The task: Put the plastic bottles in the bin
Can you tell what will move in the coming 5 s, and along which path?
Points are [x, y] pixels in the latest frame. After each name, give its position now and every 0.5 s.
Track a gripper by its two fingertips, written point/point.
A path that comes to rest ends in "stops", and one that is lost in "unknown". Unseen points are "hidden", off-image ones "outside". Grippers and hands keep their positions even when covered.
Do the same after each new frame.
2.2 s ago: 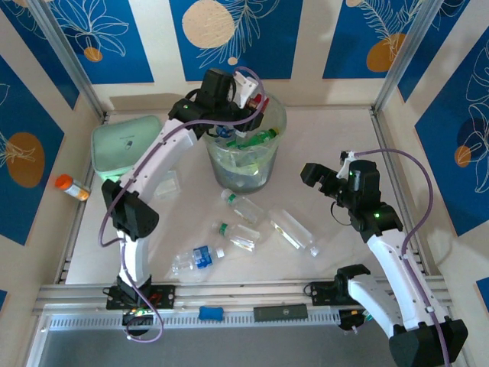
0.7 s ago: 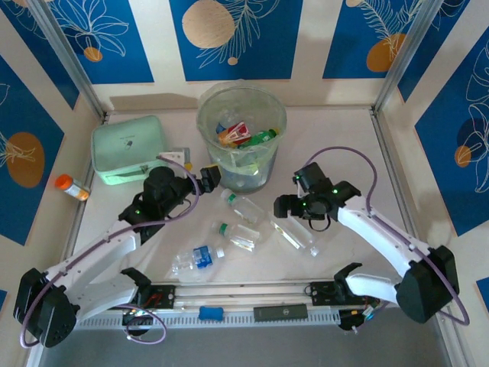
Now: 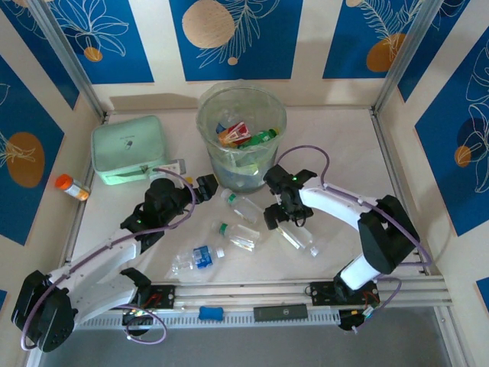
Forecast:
clear square bottle with white cap: [293, 232] [293, 235] [293, 233] [305, 193] [297, 128] [257, 109] [225, 95] [227, 104] [230, 113] stops
robot's left gripper: [191, 178]/[213, 175] [191, 178]/[212, 175] [189, 179]/[211, 176] [173, 185]/[195, 178] [164, 190]/[186, 181] [166, 191]/[189, 183] [164, 195]/[187, 188] [164, 195]/[187, 189] [165, 197]/[188, 191] [164, 199]/[186, 189] [173, 191]/[193, 179]
robot's right gripper: [276, 224]/[300, 215] [275, 228]/[293, 220] [277, 225]/[290, 219] [303, 177]/[318, 178] [296, 104]/[308, 106] [248, 68]/[260, 72] [221, 83]/[232, 87] [229, 95]/[250, 102] [241, 97]/[265, 98] [239, 176]/[261, 166] [246, 203]/[268, 194]

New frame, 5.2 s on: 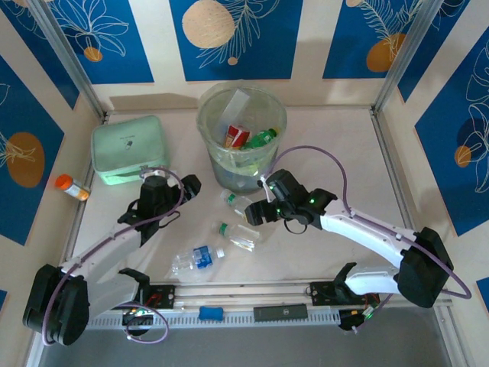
clear bottle with green neck band and white label: [244, 206] [244, 206] [238, 205] [237, 204] [236, 202] [231, 195] [232, 188] [248, 125] [255, 113] [255, 122] [252, 132]
robot's left gripper: [176, 191]/[195, 180] [180, 192]/[199, 180] [179, 192]/[198, 181] [179, 192]/[198, 181] [179, 192]/[198, 181] [172, 188]/[190, 176] [170, 188]/[188, 175] [168, 189]/[187, 179] [168, 195]/[190, 189] [170, 198]/[191, 193] [174, 197]/[195, 193]
robot's right gripper: [251, 213]/[271, 205] [245, 213]/[263, 205] [241, 214]/[257, 203] [241, 215]/[257, 203] [242, 213]/[253, 203] [237, 203]/[248, 193] [235, 209]/[247, 199] [247, 142]/[261, 137] [253, 121]/[268, 121] [251, 118]/[274, 118] [261, 116]/[289, 114]

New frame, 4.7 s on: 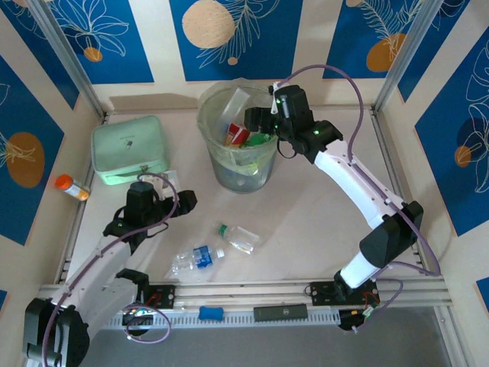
water bottle with blue label: [196, 260] [196, 260] [198, 259] [199, 257] [199, 255] [198, 252] [200, 252] [192, 236] [184, 183] [198, 120] [221, 90]
robot's left gripper: [171, 200]/[193, 195] [178, 204]/[200, 201] [180, 240]/[204, 234] [187, 258]/[211, 244] [186, 249]/[210, 235] [186, 243]/[211, 231] [189, 243]/[210, 237] [187, 231]/[201, 226] [174, 171]/[189, 167] [189, 104]/[204, 105] [222, 71]/[235, 76]
robot's right gripper: [252, 115]/[276, 115] [266, 129]/[295, 127] [275, 155]/[302, 155] [282, 158]/[308, 160] [288, 158]/[314, 161] [291, 160]/[316, 163] [293, 160]/[319, 164] [293, 161]/[318, 165] [292, 163]/[317, 168] [294, 168]/[318, 173] [295, 170]/[319, 176]

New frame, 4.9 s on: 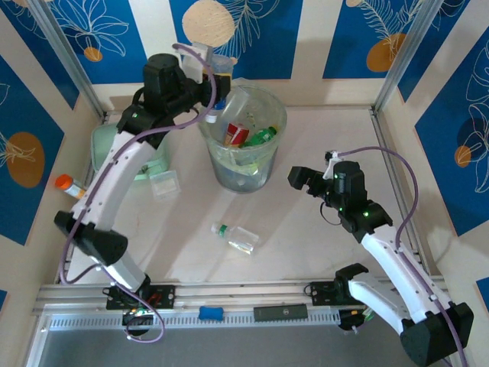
clear bottle with green neck band: [238, 238] [238, 238] [238, 238] [238, 238] [238, 238] [237, 238] [236, 239] [235, 239] [227, 194] [218, 148] [215, 115]
water bottle with blue label: [218, 88] [235, 101] [252, 113] [259, 118] stops
robot's left gripper: [213, 72]/[227, 77] [255, 81]/[265, 82] [265, 99]/[276, 100] [254, 104]/[275, 108] [213, 104]/[240, 109] [168, 162]/[195, 158] [160, 188]/[184, 180] [158, 190]/[182, 181] [152, 189]/[176, 179] [145, 195]/[166, 182] [145, 196]/[167, 185]
robot's right gripper: [294, 170]/[318, 176] [297, 171]/[321, 178] [301, 171]/[325, 178] [301, 171]/[325, 178] [284, 178]/[307, 180] [244, 220]/[266, 207] [229, 236]/[246, 215] [230, 246]/[241, 229] [229, 240]/[237, 228] [205, 159]/[218, 149] [203, 118]/[218, 115]

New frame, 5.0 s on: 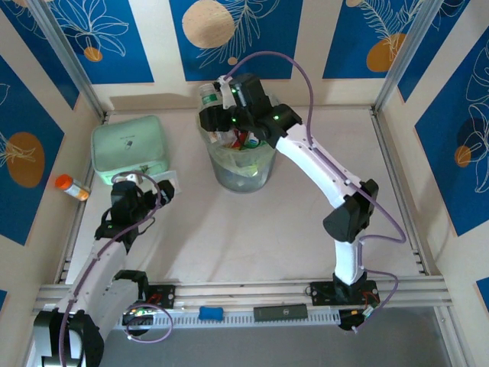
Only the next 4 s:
robot's left gripper: [145, 196]/[167, 185] [145, 197]/[167, 185] [145, 197]/[167, 186] [145, 198]/[167, 186] [129, 193]/[153, 179] [118, 186]/[145, 175] [129, 181]/[156, 178] [142, 180]/[169, 180] [142, 176]/[169, 177]
robot's right gripper: [203, 119]/[218, 115] [209, 115]/[225, 112] [209, 119]/[229, 116] [226, 106]/[252, 102] [306, 146]/[333, 150] [317, 173]/[341, 179] [313, 171]/[338, 173] stops

